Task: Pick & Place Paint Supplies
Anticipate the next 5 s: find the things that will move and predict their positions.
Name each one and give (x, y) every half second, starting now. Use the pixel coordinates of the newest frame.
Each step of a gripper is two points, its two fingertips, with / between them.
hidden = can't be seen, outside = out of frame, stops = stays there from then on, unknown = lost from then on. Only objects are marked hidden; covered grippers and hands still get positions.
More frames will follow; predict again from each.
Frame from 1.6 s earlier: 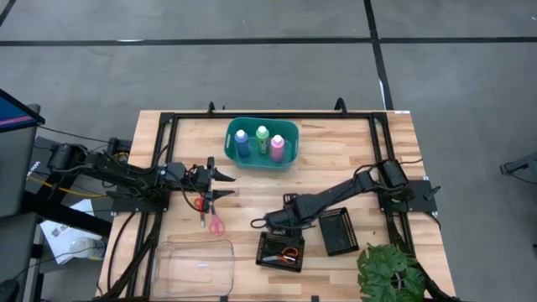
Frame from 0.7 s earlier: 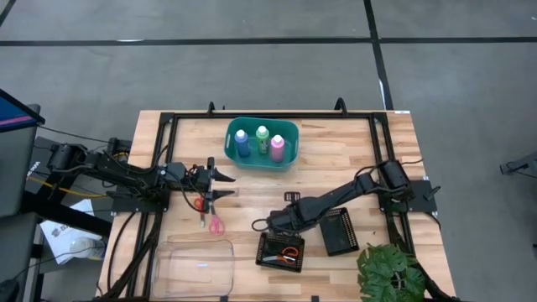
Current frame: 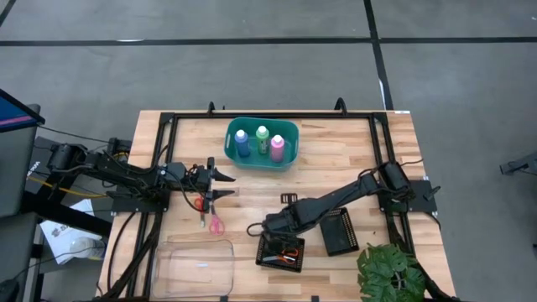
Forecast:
robot's right gripper: (284, 221)/(284, 221) (283, 220)/(284, 214) (286, 217)/(286, 216) (284, 216)/(284, 215) (284, 222)/(284, 222) (300, 216)/(300, 210) (300, 216)/(300, 211) (299, 214)/(299, 213) (298, 212)/(298, 211) (294, 214)/(294, 214) (287, 224)/(287, 224)

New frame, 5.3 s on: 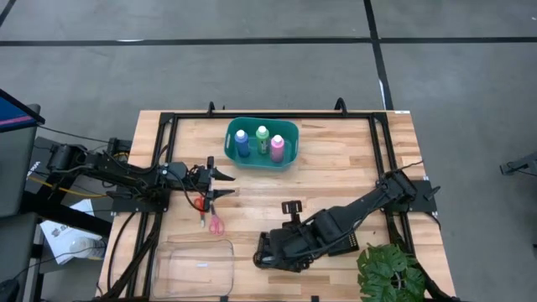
thin black paintbrush: hidden hidden hidden (301, 229) (301, 228) (301, 228) hidden hidden hidden (289, 224) hidden
robot's right gripper: (283, 232)/(283, 232) (287, 236)/(287, 236) (287, 220)/(287, 215) (291, 228)/(290, 218) (292, 224)/(291, 215) (292, 202)/(292, 194) (304, 224)/(302, 215) (309, 232)/(308, 223) (306, 223)/(306, 219) (300, 216)/(300, 216) (288, 200)/(288, 200)

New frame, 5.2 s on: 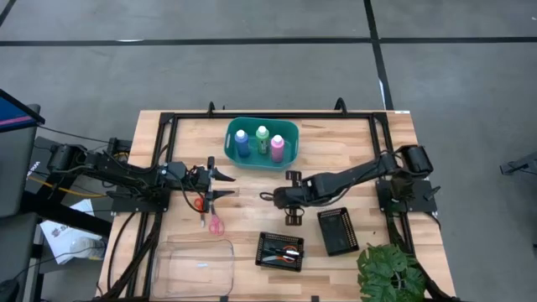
red scissors: (201, 210) (201, 210) (201, 210) (201, 210) (201, 210) (201, 210) (201, 210) (201, 210) (201, 210) (204, 209) (214, 206)
pink scissors: (216, 221) (216, 221) (216, 221) (216, 221) (216, 221) (216, 221) (216, 221) (216, 221) (216, 221) (217, 221) (226, 217)
thin black paintbrush: hidden (263, 221) (276, 245) (276, 242) (275, 249) stops
robot's left gripper: (236, 181)/(235, 192) (236, 183)/(235, 193) (236, 183)/(235, 193) (236, 182)/(235, 192) (236, 182)/(235, 192) (234, 189)/(233, 198) (225, 190)/(224, 199) (210, 193)/(213, 201) (202, 196)/(205, 204) (204, 195)/(206, 200) (209, 193)/(209, 193)
robot's right gripper: (282, 199)/(282, 199) (271, 222)/(271, 222) (284, 246)/(284, 246) (287, 245)/(287, 244) (281, 251)/(280, 241) (263, 238)/(261, 227) (294, 211)/(292, 202) (300, 206)/(299, 197) stops

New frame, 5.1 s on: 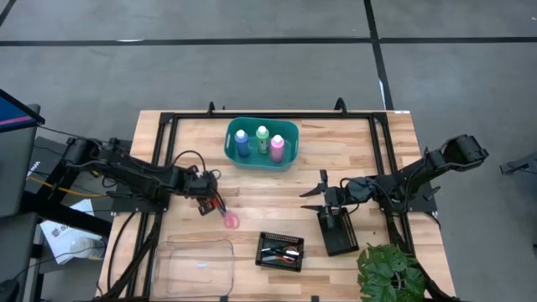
red scissors: (216, 206) (217, 200) (217, 200) (217, 200) (220, 201) (223, 201) (224, 201) (224, 201) (226, 204) (229, 201) (231, 198)
pink scissors: (227, 216) (227, 217) (227, 217) (227, 217) (227, 217) (230, 218) (232, 219) (232, 219) (236, 219) (242, 217) (244, 213)
robot's left gripper: (210, 192)/(210, 192) (213, 198)/(213, 198) (219, 187)/(222, 194) (215, 183)/(222, 192) (220, 188)/(221, 190) (227, 186)/(227, 186) (228, 202)/(227, 203) (222, 196)/(219, 207) (219, 202)/(218, 205) (224, 200)/(224, 200) (226, 198)/(226, 198)

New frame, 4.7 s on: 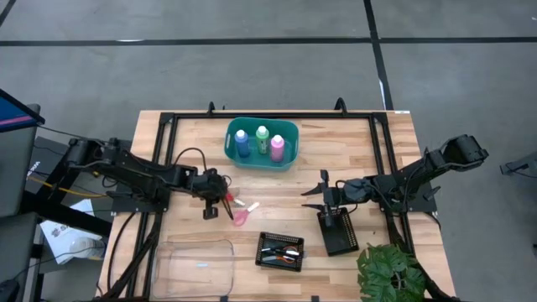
red scissors: (231, 198) (231, 198) (229, 200) (231, 200) (236, 191) (238, 190) (238, 190) (239, 192) (237, 186) (236, 181) (236, 181)
robot's left gripper: (225, 199)/(225, 199) (226, 195)/(226, 195) (221, 196)/(222, 205) (223, 200)/(223, 201) (227, 193)/(227, 193) (228, 191)/(228, 193) (228, 189)/(230, 198) (230, 195)/(230, 196) (233, 190)/(233, 190) (237, 191)/(237, 191) (239, 192)/(239, 192)

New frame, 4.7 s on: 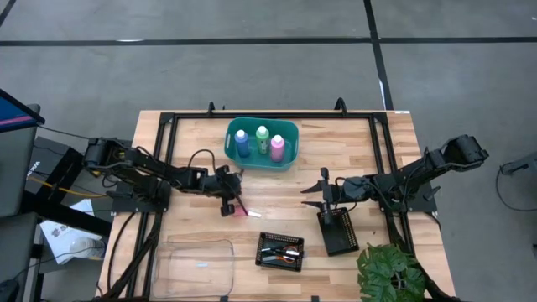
red scissors: (236, 181) (236, 181) (236, 181) (237, 186) (239, 189) (250, 189) (259, 191) (265, 204) (263, 212) stops
robot's left gripper: (241, 193)/(241, 193) (232, 186)/(232, 186) (224, 182)/(227, 187) (225, 186)/(225, 187) (232, 186)/(232, 186) (244, 182)/(244, 182) (255, 185)/(255, 185) (263, 202)/(263, 202) (263, 206)/(263, 206) stops
robot's right gripper: (301, 202)/(300, 193) (301, 202)/(300, 193) (301, 202)/(300, 194) (301, 202)/(301, 194) (301, 202)/(301, 194) (294, 201)/(294, 193) (283, 204)/(282, 191) (282, 203)/(281, 188) (280, 215)/(274, 199) (270, 213)/(265, 200) (263, 217)/(258, 206)

